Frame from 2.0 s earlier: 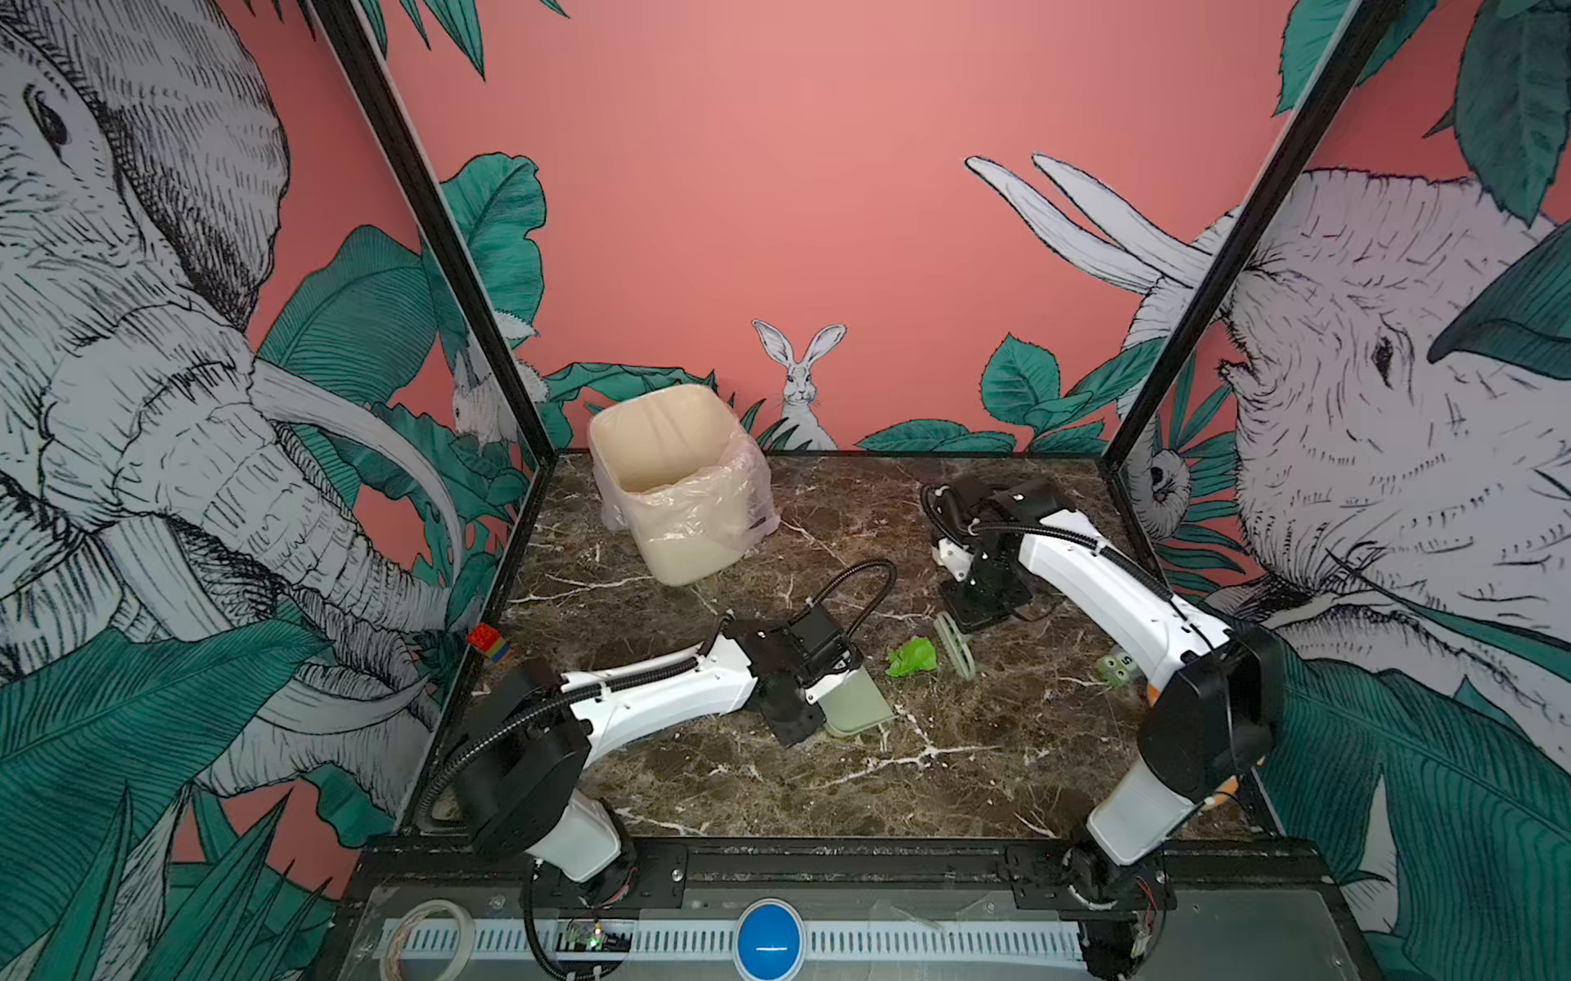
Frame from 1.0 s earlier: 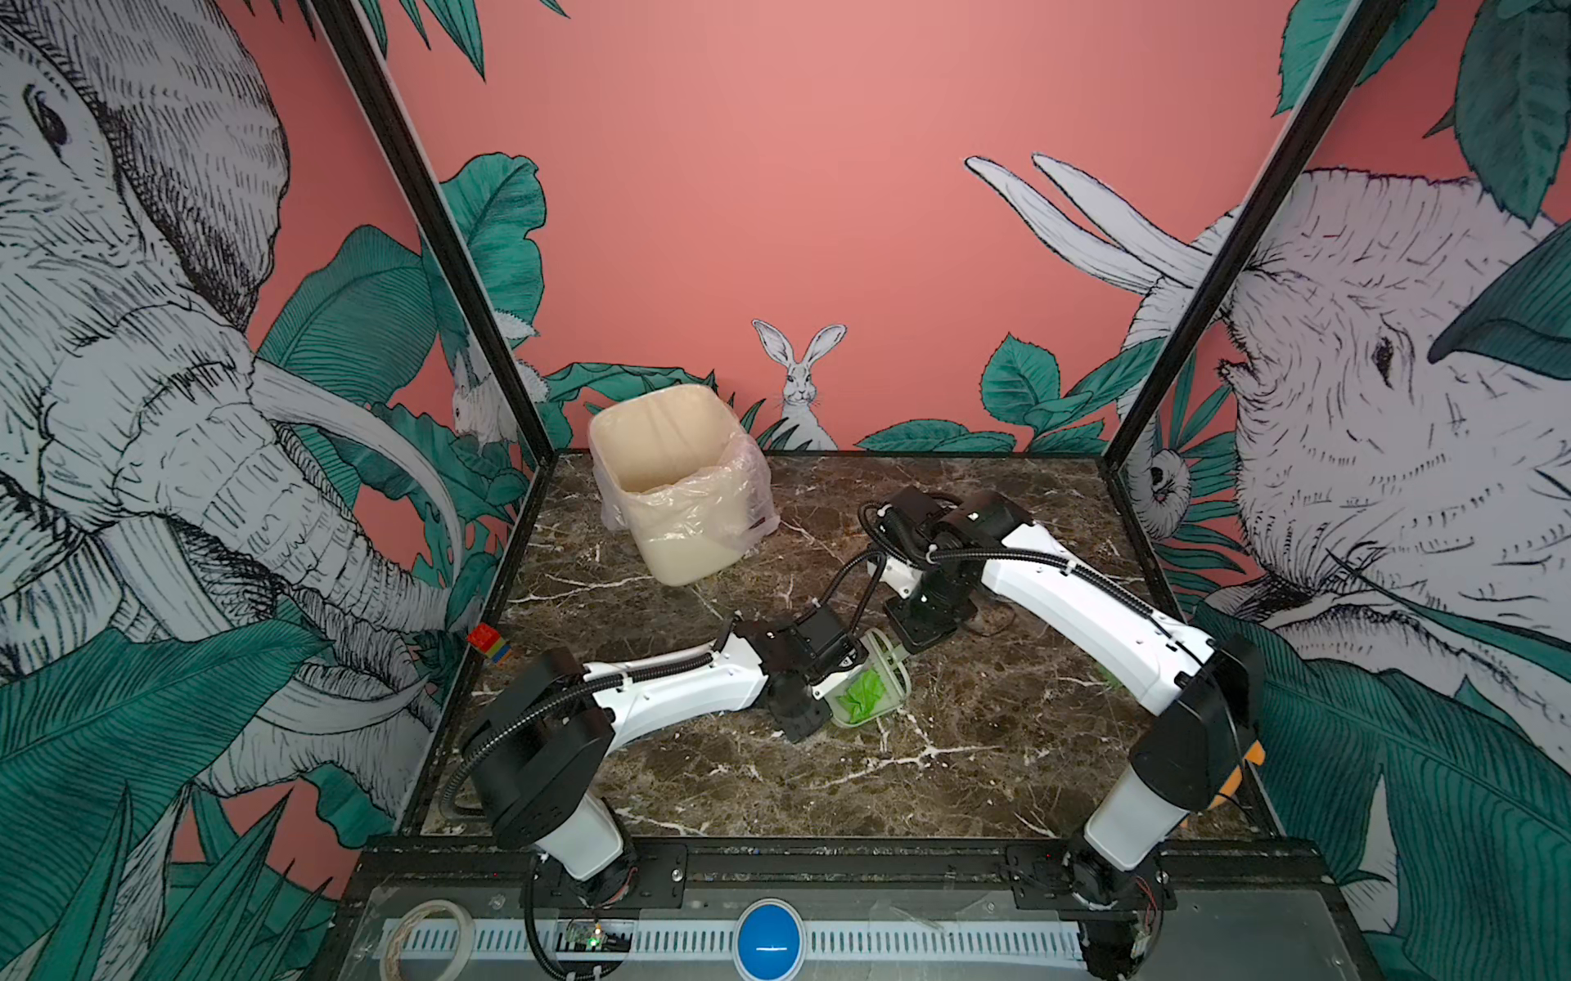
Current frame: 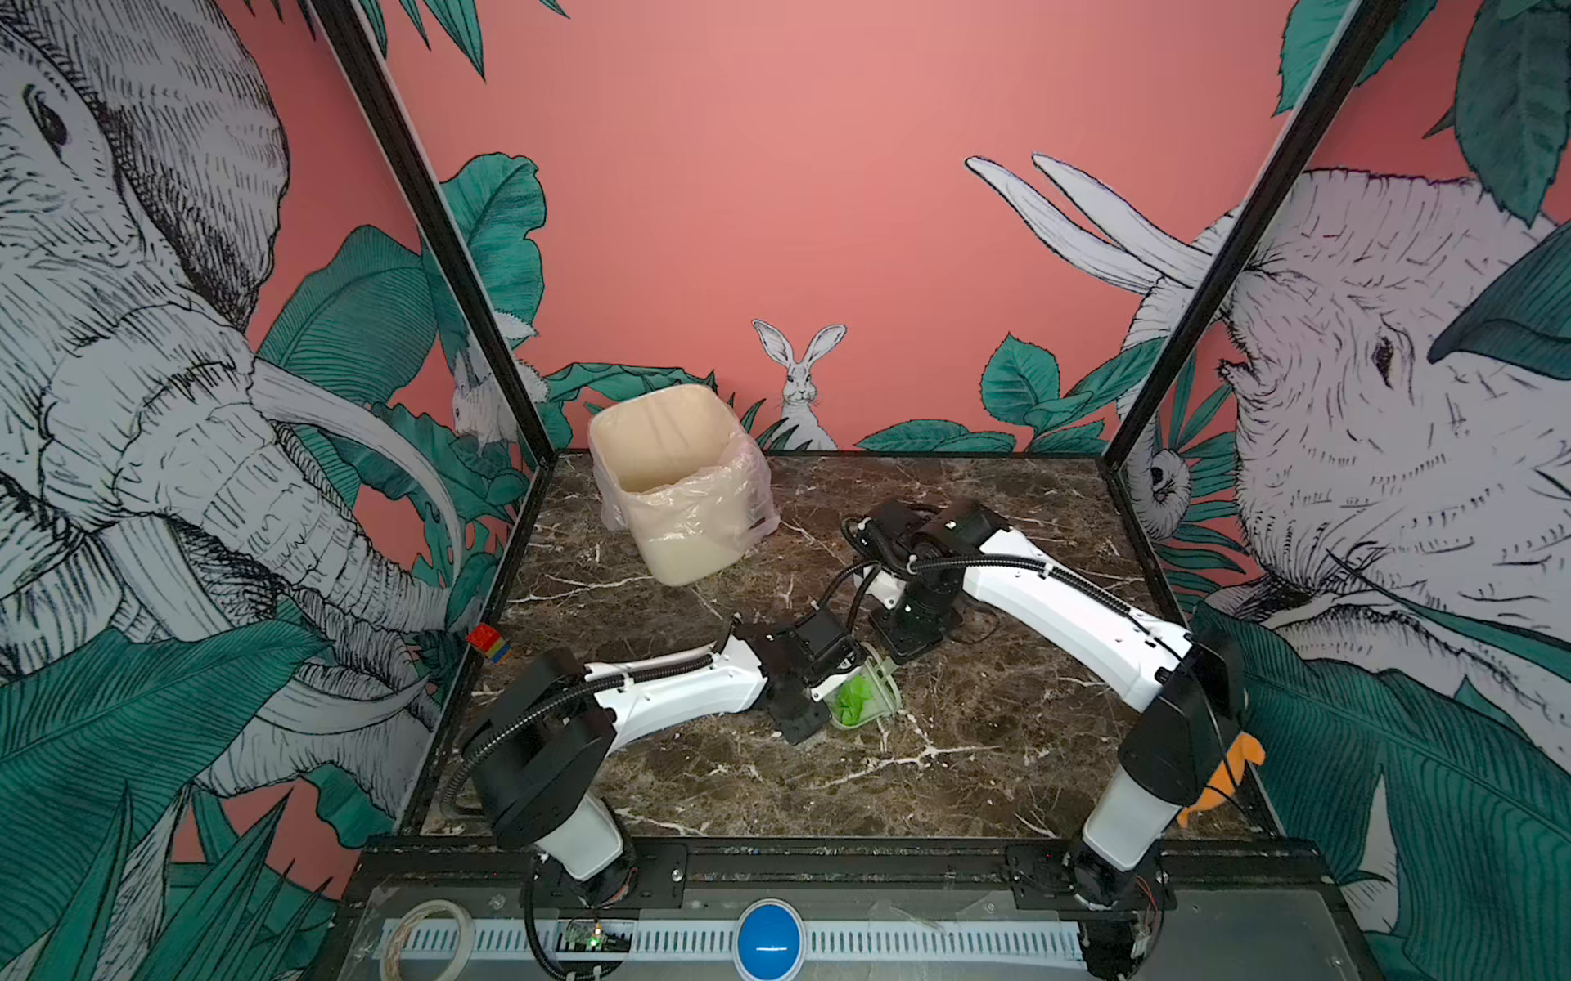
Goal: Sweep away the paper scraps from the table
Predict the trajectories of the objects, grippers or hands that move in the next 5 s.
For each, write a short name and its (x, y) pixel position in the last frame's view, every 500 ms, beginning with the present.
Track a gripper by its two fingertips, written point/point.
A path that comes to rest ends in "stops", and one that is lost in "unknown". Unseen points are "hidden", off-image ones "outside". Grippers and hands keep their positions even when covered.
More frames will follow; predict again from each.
green paper scrap: (852, 697) (859, 687) (866, 664) (837, 576) (735, 480) (664, 438) (638, 440) hidden hidden hidden hidden
pale green dustpan: (852, 697) (855, 684) (860, 657) (826, 569) (721, 481) (650, 441) (624, 441) (626, 427) (634, 409) (645, 403) (673, 393)
pale green hand brush: (884, 672) (924, 655) (947, 645) (942, 645) (936, 645) (934, 650) stops
robot's left gripper: (802, 710)/(807, 719) (801, 707)/(807, 716) (804, 687)/(810, 695) (778, 613)/(787, 621) (677, 531)/(690, 535) (605, 496)/(619, 497) (583, 485)/(596, 489) (587, 475)/(597, 482) (622, 464)/(627, 473) (608, 439)/(613, 448) (625, 445)/(635, 453)
robot's right gripper: (894, 660)/(897, 659) (933, 641)/(936, 640) (970, 639)/(973, 639) (966, 637)/(969, 637) (962, 638)/(965, 638) (962, 645)/(965, 644) stops

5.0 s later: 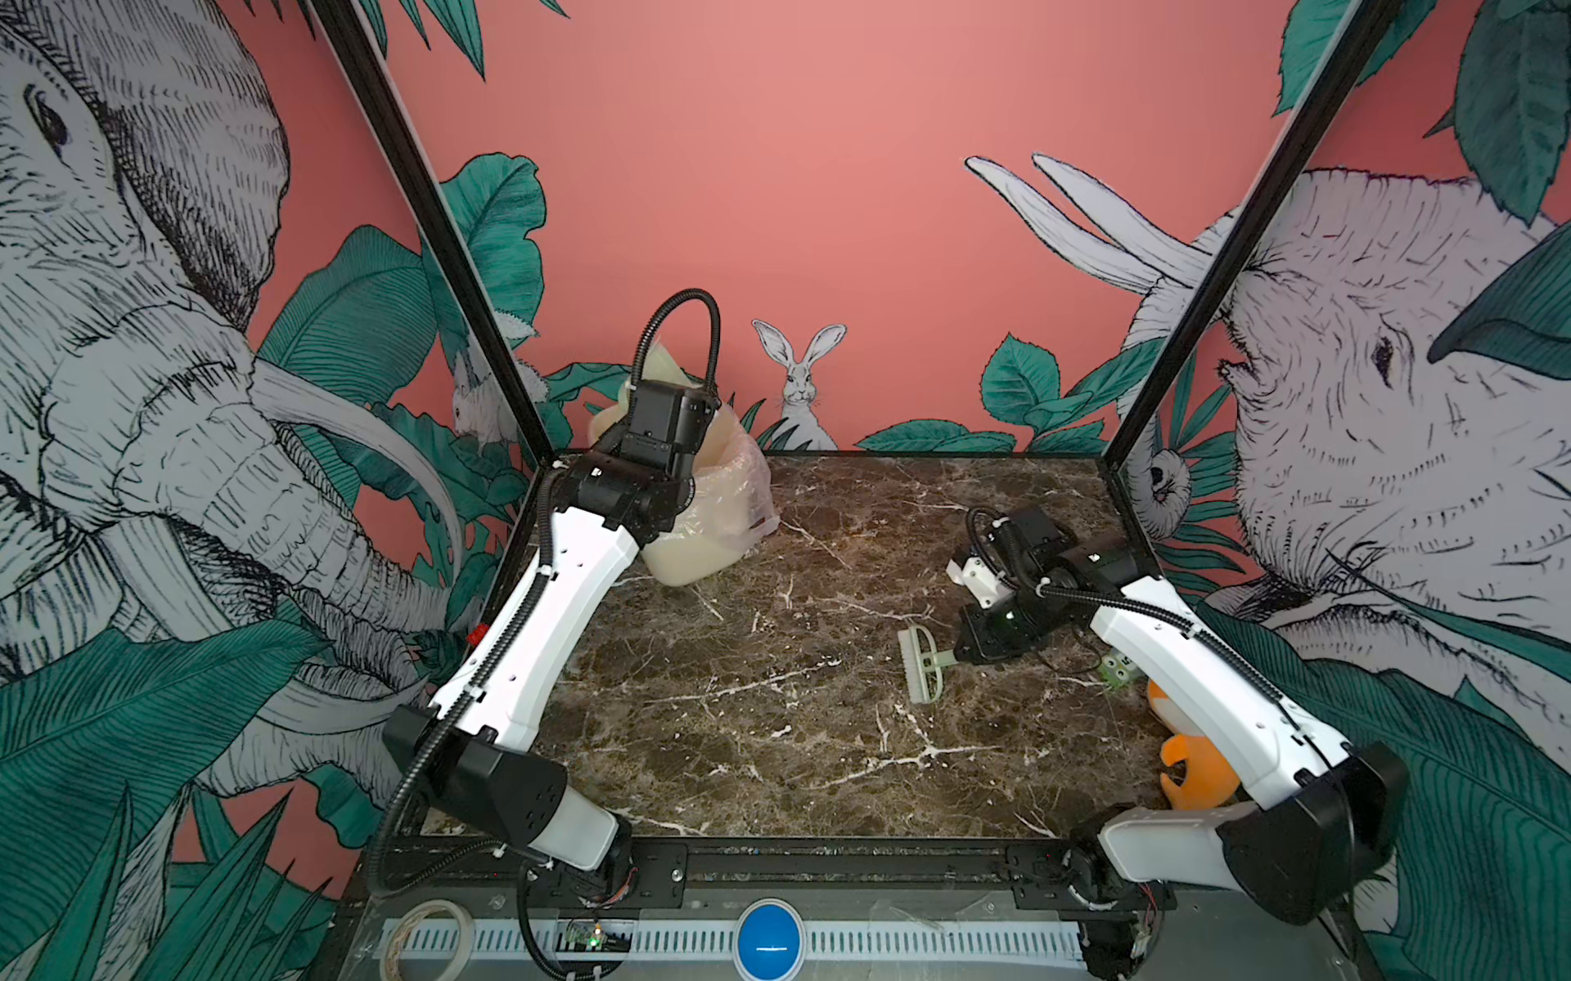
pale green dustpan: (665, 385) (776, 507) (813, 597) (813, 601) (814, 605) (814, 615) stops
pale green hand brush: (928, 662) (938, 625) (924, 577) (910, 603) (903, 616) stops
robot's left gripper: (622, 442)/(632, 451) (730, 550)/(741, 558) (765, 632)/(775, 639) (768, 639)/(777, 646) (771, 638)/(780, 644) (782, 649)/(792, 654) (758, 641)/(800, 662) (665, 605)/(728, 622) (603, 575)/(666, 585) stops
robot's right gripper: (958, 655)/(960, 655) (972, 620)/(974, 620) (952, 582)/(954, 583) (951, 622)/(961, 632) (965, 644)/(1004, 674) (983, 664)/(1030, 694) (983, 656)/(1035, 681) (997, 607)/(1060, 608) (992, 607)/(1051, 597) (987, 599)/(1046, 588) (995, 609)/(1055, 601)

